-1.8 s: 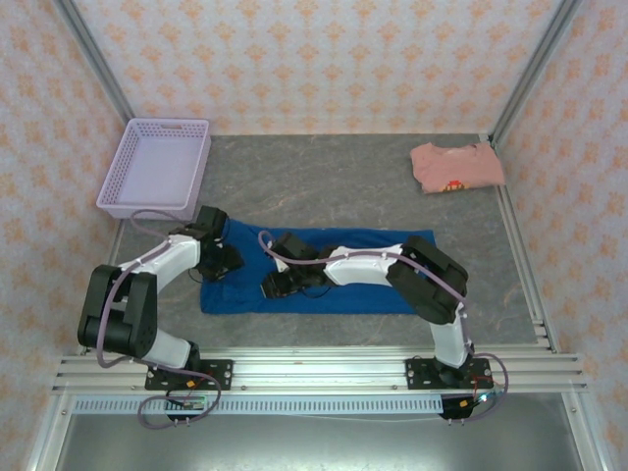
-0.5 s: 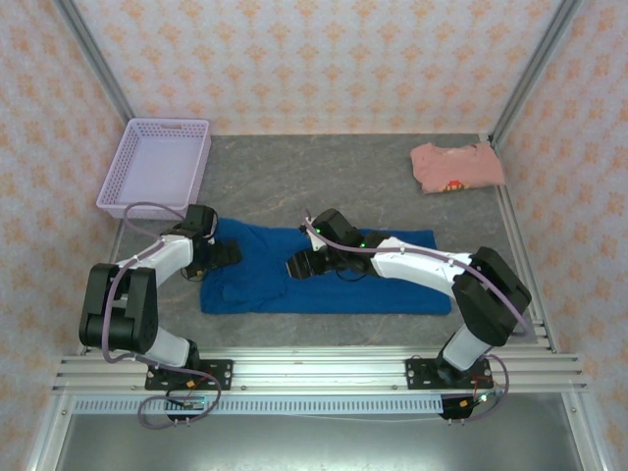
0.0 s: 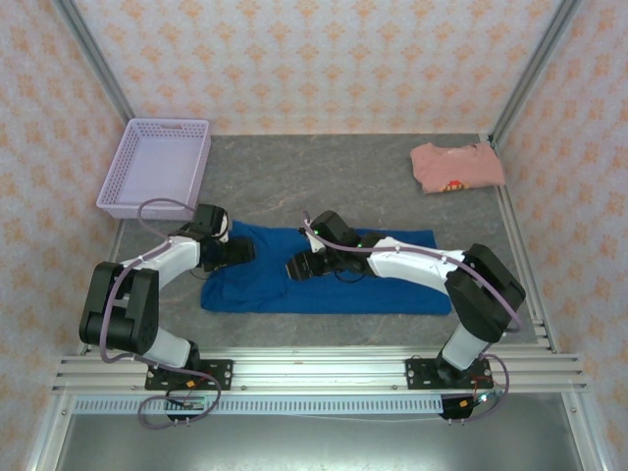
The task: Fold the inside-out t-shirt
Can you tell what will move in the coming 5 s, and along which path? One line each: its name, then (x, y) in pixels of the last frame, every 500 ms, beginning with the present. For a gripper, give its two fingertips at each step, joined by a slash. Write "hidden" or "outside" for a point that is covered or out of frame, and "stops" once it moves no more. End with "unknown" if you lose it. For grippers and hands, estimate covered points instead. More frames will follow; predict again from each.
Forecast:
blue t-shirt: (326, 271) (329, 271) (329, 271) (296, 267) (290, 264) (308, 262) (318, 262) (323, 262) (334, 262) (346, 261) (356, 257)
robot's left gripper: (224, 261)/(250, 255) (242, 262)/(253, 260) (248, 258)/(248, 258) (210, 246)/(210, 246) (212, 234)/(213, 234) (264, 235)/(264, 235) (291, 237)/(292, 237) (301, 237)/(302, 237) (325, 244)/(328, 244) (360, 245)/(375, 243) (377, 234)/(399, 233)
robot's right gripper: (292, 270)/(310, 263) (292, 271)/(310, 264) (297, 268)/(316, 261) (333, 240)/(354, 237) (364, 239)/(386, 239) (369, 242)/(391, 242) (372, 252)/(394, 252) (372, 255)/(394, 255) (376, 257)/(398, 259) (390, 259)/(411, 264) (405, 255)/(427, 263)

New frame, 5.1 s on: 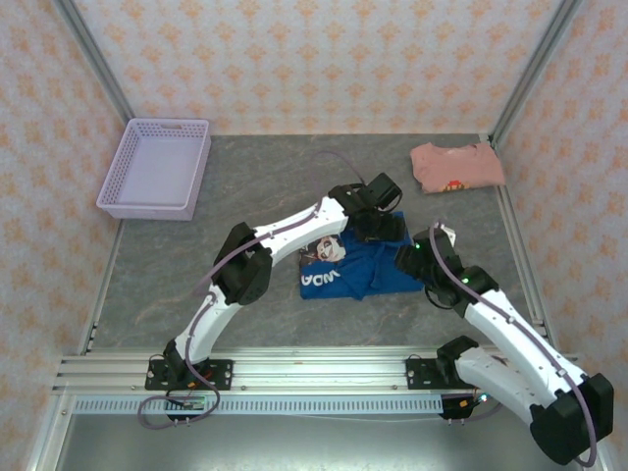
blue t-shirt: (358, 256) (358, 256) (352, 259) (339, 263) stops
robot's left gripper: (374, 235)/(397, 235) (316, 226)/(339, 224) (310, 255)/(332, 253) (282, 269)/(305, 266) (273, 258)/(296, 252) (279, 260)/(300, 254) (279, 259)/(301, 254) (280, 257)/(302, 252) (281, 252)/(303, 247) (276, 244)/(299, 239) (271, 253)/(293, 248)
robot's right gripper: (405, 255)/(428, 263) (398, 247)/(420, 256) (390, 252)/(407, 259) (365, 257)/(388, 257) (325, 287)/(348, 269) (345, 265)/(351, 260) (386, 249)/(404, 249) (365, 262)/(381, 260) (396, 263)/(406, 264) (346, 254)/(373, 246) (334, 247)/(356, 235)

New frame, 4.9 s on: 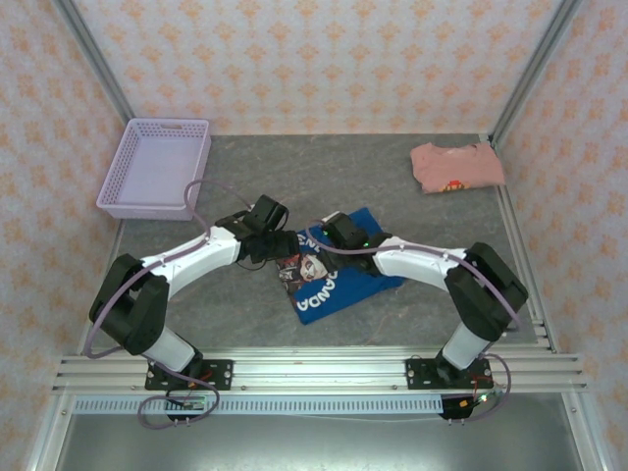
blue t-shirt: (339, 264) (341, 264) (341, 263) (345, 257) (343, 256) (339, 258) (324, 266) (316, 270) stops
robot's left gripper: (270, 252)/(293, 247) (271, 254)/(294, 250) (284, 254)/(307, 252) (284, 238)/(306, 237) (280, 232)/(303, 232) (302, 243)/(323, 245) (286, 284)/(310, 287) (263, 234)/(287, 230) (269, 228)/(292, 227) (272, 230)/(290, 229) (274, 230)/(285, 229)
robot's right gripper: (330, 254)/(355, 240) (369, 204)/(390, 201) (362, 222)/(378, 221) (370, 218)/(385, 219) (376, 249)/(393, 253) (378, 256)/(392, 260) (324, 218)/(337, 217) (358, 218)/(378, 223) (347, 227)/(366, 231) (344, 225)/(358, 228) (343, 224)/(353, 227)

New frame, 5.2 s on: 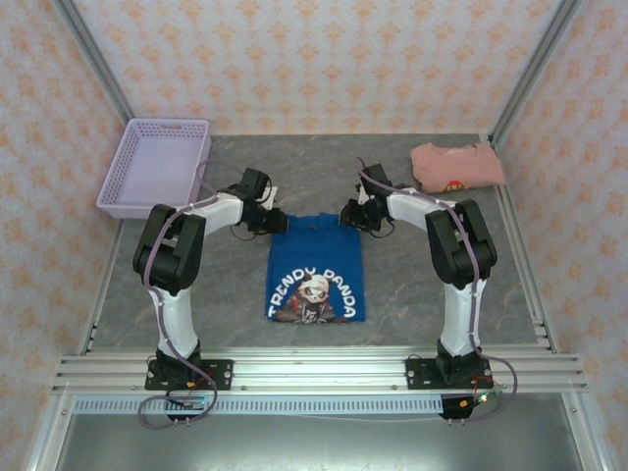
blue t-shirt: (315, 268) (316, 248) (317, 228) (316, 208) (312, 188) (323, 239) (322, 242) (321, 236) stops
robot's left gripper: (278, 229)/(285, 229) (285, 228)/(286, 228) (280, 217)/(280, 217) (284, 130)/(284, 130) (277, 173)/(278, 173) (291, 247)/(292, 247) (280, 242)/(280, 242) (276, 237)/(282, 235) (258, 229)/(279, 223) (269, 256)/(281, 252) (270, 257)/(281, 254)
robot's right gripper: (342, 223)/(351, 225) (341, 220)/(342, 220) (345, 199)/(345, 199) (345, 123)/(346, 123) (349, 165)/(349, 165) (357, 218)/(358, 218) (349, 214)/(349, 214) (343, 213)/(348, 213) (356, 200)/(376, 203) (345, 223)/(365, 227) (338, 225)/(352, 230)

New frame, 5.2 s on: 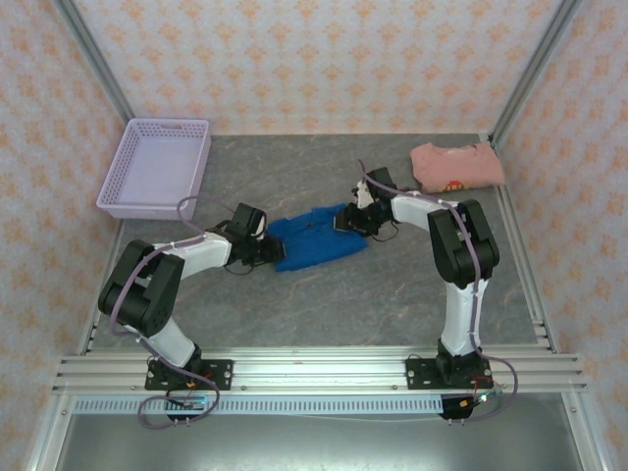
blue t-shirt: (317, 237) (324, 233) (378, 185) (423, 155) (436, 154) (442, 159) (450, 160) (455, 160) (457, 161) stops
robot's left gripper: (270, 257)/(281, 254) (255, 251)/(274, 247) (237, 232)/(259, 227) (235, 234)/(257, 230) (235, 235)/(258, 231) (237, 234)/(259, 230) (238, 235)/(261, 232) (243, 235)/(265, 232) (243, 234)/(265, 231) (198, 226)/(233, 218) (169, 240)/(206, 232)
robot's right gripper: (336, 227)/(345, 231) (347, 226)/(348, 226) (395, 162)/(396, 162) (438, 133)/(439, 132) (455, 123)/(456, 123) (469, 141)/(471, 141) (480, 144)/(481, 144) (483, 154)/(490, 153) (489, 140)/(514, 142) (428, 166)/(465, 170) (422, 227)/(456, 234)

